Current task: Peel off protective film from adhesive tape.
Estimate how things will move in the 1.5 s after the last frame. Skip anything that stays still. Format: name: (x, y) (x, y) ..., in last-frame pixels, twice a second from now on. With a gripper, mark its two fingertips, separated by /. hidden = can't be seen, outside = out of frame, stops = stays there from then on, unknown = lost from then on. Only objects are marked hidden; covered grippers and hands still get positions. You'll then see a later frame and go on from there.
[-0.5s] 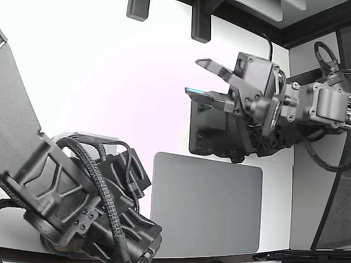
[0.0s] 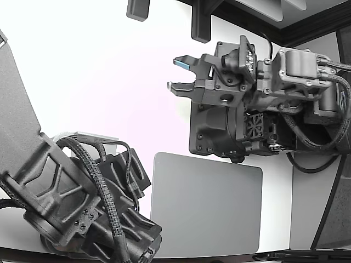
right gripper: (174, 61)/(168, 86) (171, 62)/(165, 87) (168, 64)/(162, 89) (167, 65)/(161, 89)

